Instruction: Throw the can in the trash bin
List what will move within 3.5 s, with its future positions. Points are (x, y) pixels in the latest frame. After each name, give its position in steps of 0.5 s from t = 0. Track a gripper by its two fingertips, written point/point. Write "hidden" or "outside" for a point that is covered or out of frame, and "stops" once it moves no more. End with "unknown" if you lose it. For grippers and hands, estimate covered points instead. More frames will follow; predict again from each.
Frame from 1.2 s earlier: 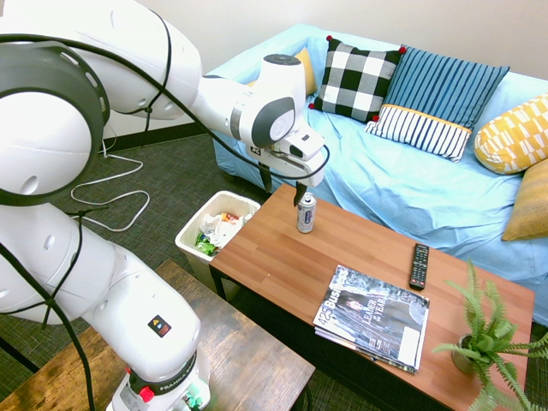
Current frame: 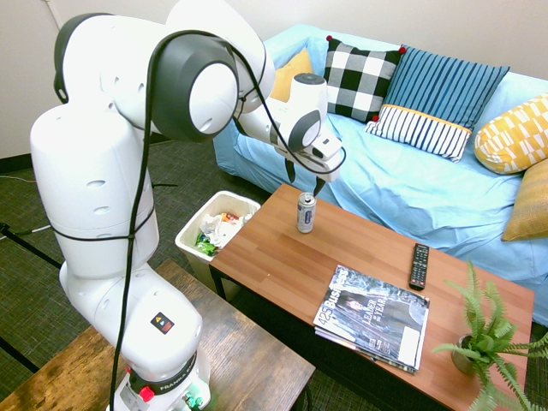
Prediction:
silver drink can: (306, 213) (306, 213) (306, 213) (306, 213) (306, 213) (305, 209) (288, 187) (259, 164)
gripper: (316, 192)/(295, 180) (318, 197)/(299, 185) (320, 208)/(302, 196) (319, 212)/(301, 201) (318, 213)/(300, 201) (315, 210)/(304, 202) (300, 179)/(291, 174) (245, 150)/(235, 148)

